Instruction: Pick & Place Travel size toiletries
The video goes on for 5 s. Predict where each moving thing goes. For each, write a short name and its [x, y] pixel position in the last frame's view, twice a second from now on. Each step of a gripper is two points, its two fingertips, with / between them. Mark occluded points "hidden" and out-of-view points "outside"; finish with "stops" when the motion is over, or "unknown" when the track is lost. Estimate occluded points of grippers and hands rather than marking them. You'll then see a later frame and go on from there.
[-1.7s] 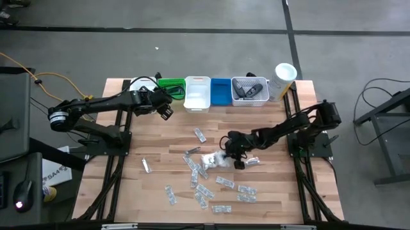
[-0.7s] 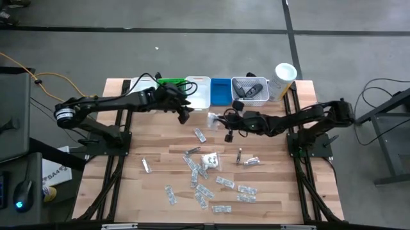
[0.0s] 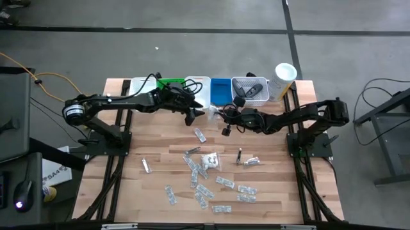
clear bag of white toiletries: [213, 113] [212, 113] [212, 113] [211, 112] [197, 103] [182, 93] [154, 100] [144, 102] stops
robot's left gripper: [203, 106]/[205, 113] [210, 107]/[213, 116] [212, 108]/[215, 115] [212, 112]/[213, 114] [208, 110]/[209, 112] [186, 90]/[187, 92] [148, 91]/[150, 92] [141, 97]/[147, 98] [136, 92]/[144, 93] stops
robot's right gripper: [216, 111]/[216, 111] [216, 109]/[216, 109] [215, 112]/[215, 112] [215, 113]/[215, 112] [216, 120]/[220, 109] [222, 119]/[227, 108] [223, 115]/[228, 105] [223, 115]/[229, 104] [222, 128]/[225, 117] [222, 153]/[220, 141] [219, 165]/[215, 153]

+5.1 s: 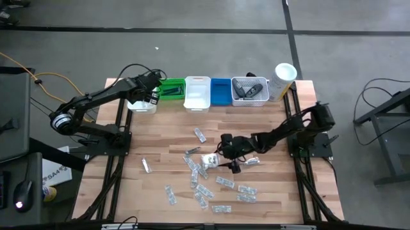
clear bag of white toiletries: [211, 160] [208, 160] [208, 158] [210, 130] [202, 112] [197, 109] [195, 109] [193, 109] [185, 107] [158, 93] [148, 91]
robot's left gripper: [137, 91]/[145, 94] [138, 92]/[145, 95] [139, 93]/[146, 96] [154, 92]/[160, 96] [184, 105]/[186, 110] [190, 104]/[194, 108] [191, 105]/[194, 109] [190, 109]/[193, 111] [189, 105]/[190, 106] [160, 89]/[161, 89] [142, 89]/[143, 89]
robot's right gripper: [218, 166]/[214, 154] [214, 165]/[212, 155] [214, 154]/[213, 153] [215, 130]/[215, 129] [207, 112]/[208, 112] [202, 108]/[202, 107] [196, 107]/[197, 106] [194, 111]/[194, 110] [198, 118]/[200, 107] [210, 117]/[215, 102] [219, 112]/[224, 98]

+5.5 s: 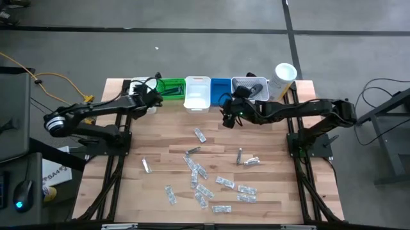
clear bag of white toiletries: [142, 93] [146, 100] stops
robot's left gripper: [142, 93]/[143, 93] [144, 91]/[146, 91] [144, 83]/[153, 83] [148, 86]/[157, 88] [147, 85]/[156, 88] [148, 86]/[156, 89] [149, 85]/[157, 88] stops
robot's right gripper: [220, 109]/[227, 96] [221, 111]/[227, 97] [226, 112]/[232, 98] [233, 125]/[236, 112] [248, 147]/[249, 134] [253, 161]/[250, 147] [253, 169]/[250, 155] [252, 167]/[251, 158] [252, 164]/[252, 162] [251, 156]/[251, 154] [229, 120]/[229, 119]

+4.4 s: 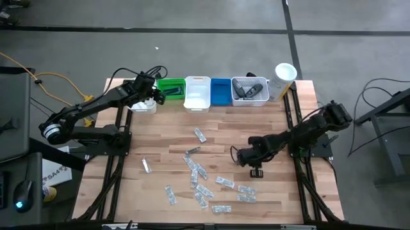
robot's left gripper: [151, 87]/[159, 91] [152, 86]/[160, 90] [152, 86]/[160, 89] [154, 87]/[161, 91] [155, 89]/[162, 93] [157, 100]/[163, 105] [161, 123]/[162, 132] [162, 139]/[158, 148] [152, 150]/[145, 157] [149, 155]/[141, 161] [146, 157]/[139, 163]
robot's right gripper: [252, 160]/[252, 159] [233, 128]/[234, 127] [220, 95]/[221, 94] [221, 92]/[223, 90] [221, 93]/[226, 89] [226, 102]/[232, 96] [222, 118]/[226, 110] [224, 124]/[227, 115] [224, 129]/[227, 120] [224, 134]/[226, 124] [224, 135]/[226, 125]

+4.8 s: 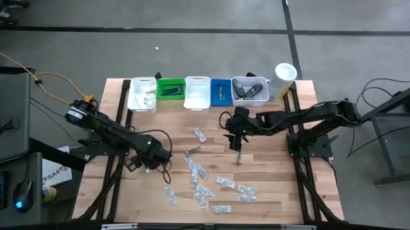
silver nail clipper: [146, 165] hidden hidden [188, 150] [196, 147] [209, 142] [210, 140] [212, 126] [217, 108] [220, 94] [218, 97]
robot's left gripper: [147, 156]/[140, 162] [146, 159]/[142, 162] [147, 159]/[145, 160] [171, 151]/[170, 153] [200, 137]/[200, 139] [204, 136]/[204, 138] [204, 136]/[204, 138] [199, 124]/[199, 131] [184, 117]/[185, 125] [181, 116]/[183, 124] [180, 115]/[182, 123]
robot's right gripper: [224, 134]/[226, 125] [224, 134]/[226, 125] [225, 135]/[227, 125] [221, 144]/[223, 135] [214, 152]/[215, 142] [204, 145]/[205, 135] [205, 140]/[205, 139] [208, 129]/[208, 128] [219, 98]/[220, 97] [222, 89]/[224, 88] [220, 90]/[224, 87]

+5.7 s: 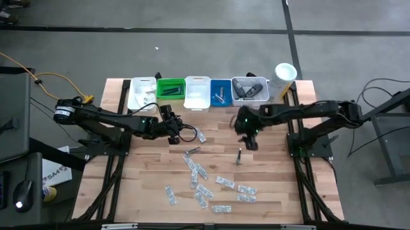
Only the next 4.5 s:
slim metal nail clipper: [239, 156] [239, 156] hidden hidden hidden [219, 89] stops
robot's left gripper: [180, 116]/[182, 123] [180, 116]/[182, 123] [180, 116]/[182, 123] [180, 116]/[182, 123] [179, 116]/[181, 123] [179, 116]/[181, 123] [179, 116]/[182, 123] [179, 116]/[182, 123] [183, 123]/[186, 130] [188, 128]/[191, 134]
robot's right gripper: [238, 141]/[238, 135] [243, 156]/[238, 151] [242, 159]/[237, 155] [241, 159]/[240, 158] [225, 130]/[224, 129] [220, 92]/[221, 91] [221, 93]/[222, 91] [222, 95]/[226, 90] [225, 103]/[228, 97] [229, 110]/[231, 104]

